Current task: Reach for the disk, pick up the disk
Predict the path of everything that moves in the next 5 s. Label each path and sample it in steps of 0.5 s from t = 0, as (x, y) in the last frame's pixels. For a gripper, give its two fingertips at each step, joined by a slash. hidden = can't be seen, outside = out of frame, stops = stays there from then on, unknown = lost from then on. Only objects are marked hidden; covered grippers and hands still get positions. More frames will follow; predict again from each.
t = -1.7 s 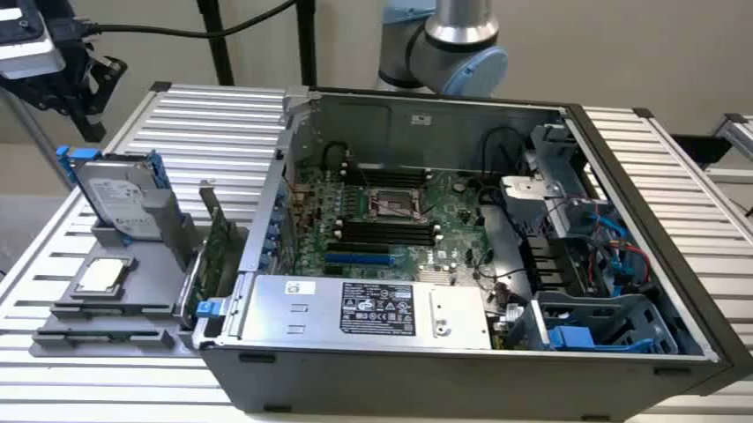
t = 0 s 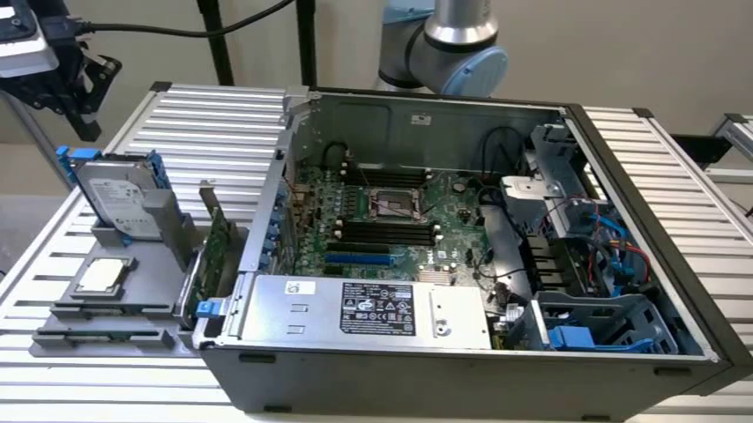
gripper: (94, 137)/(94, 137) (82, 131)/(81, 131) (73, 127)/(72, 127) stops

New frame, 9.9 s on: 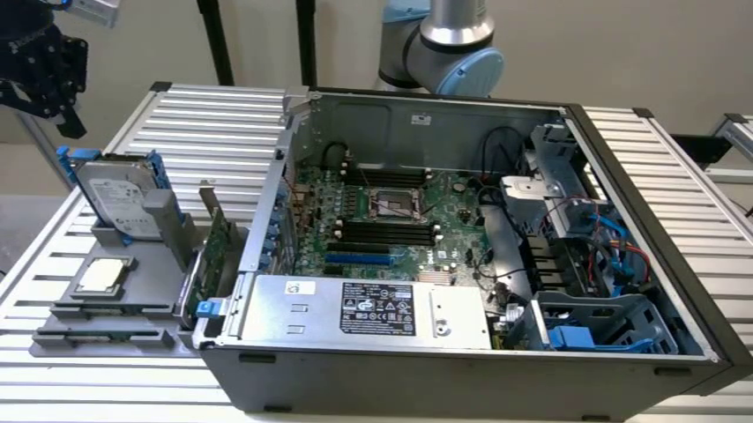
gripper: (76, 134)/(76, 134) (76, 135)/(76, 135) (76, 136)/(76, 136) (77, 136)/(76, 137) (82, 129)/(71, 143) (87, 128)/(69, 150) (91, 131)/(71, 157) (94, 137)/(75, 163) (97, 143)/(79, 169) (100, 149)/(82, 175) (103, 154)/(86, 180)

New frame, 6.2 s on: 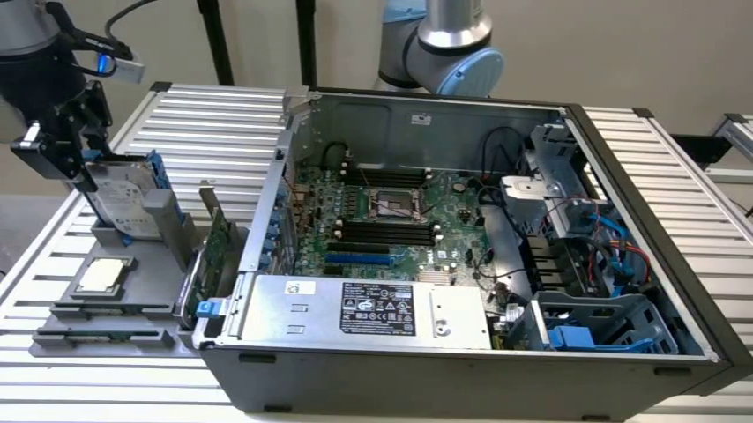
gripper: (107, 163)/(91, 189) (107, 163)/(90, 189) (107, 164)/(91, 190) (107, 165)/(92, 190) (105, 170)/(94, 188) (103, 173)/(95, 186) stops

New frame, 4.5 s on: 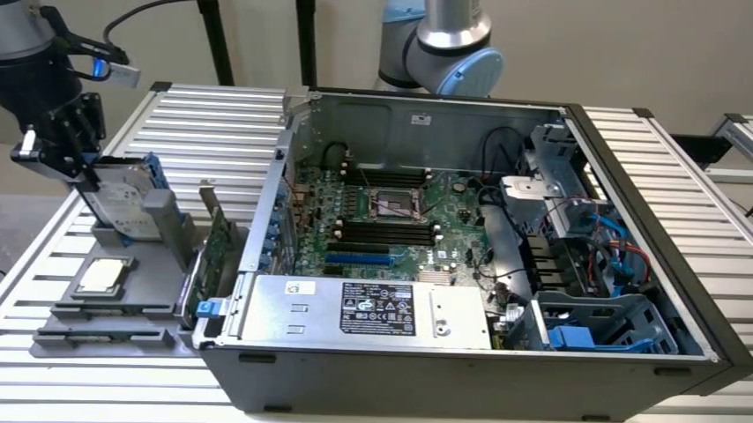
hard disk in blue caddy: (127, 200) (127, 200) (127, 200) (127, 200) (127, 200) (125, 195) (119, 185) (114, 173) (108, 161) (101, 146) (106, 132)
gripper: (100, 177)/(92, 189) (100, 177)/(92, 189) (100, 177)/(92, 189) (100, 177)/(92, 189) (100, 177)/(92, 189) (98, 174)/(90, 185) (92, 163)/(84, 175) (84, 149)/(75, 160) (76, 134)/(66, 146) (69, 118)/(59, 130) (66, 102)/(55, 114)

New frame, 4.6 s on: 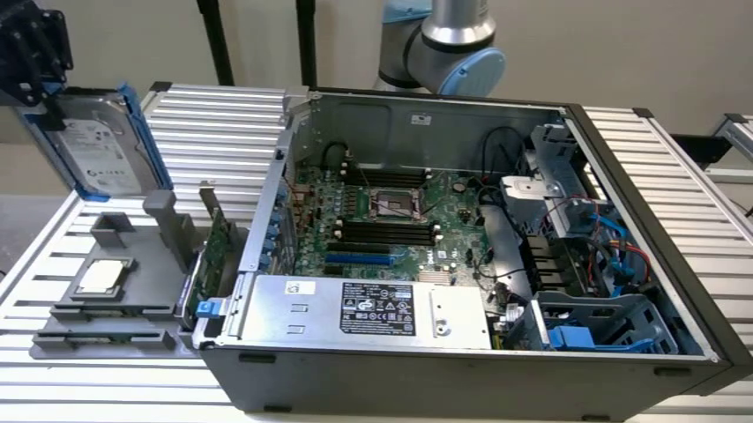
hard disk in blue caddy: (100, 143) (108, 130) (115, 116) (123, 103) (140, 92) (156, 83) (174, 76) (195, 74) (214, 74) (233, 77) (251, 81)
gripper: (68, 115)/(57, 127) (66, 99)/(55, 110) (69, 81)/(59, 93) (84, 69)/(74, 80) (101, 59)/(92, 71) (120, 49)/(111, 61) (140, 41)/(132, 53) (161, 37)/(154, 50) (182, 38)/(175, 51) (201, 40)/(195, 54) (220, 43)/(215, 57)

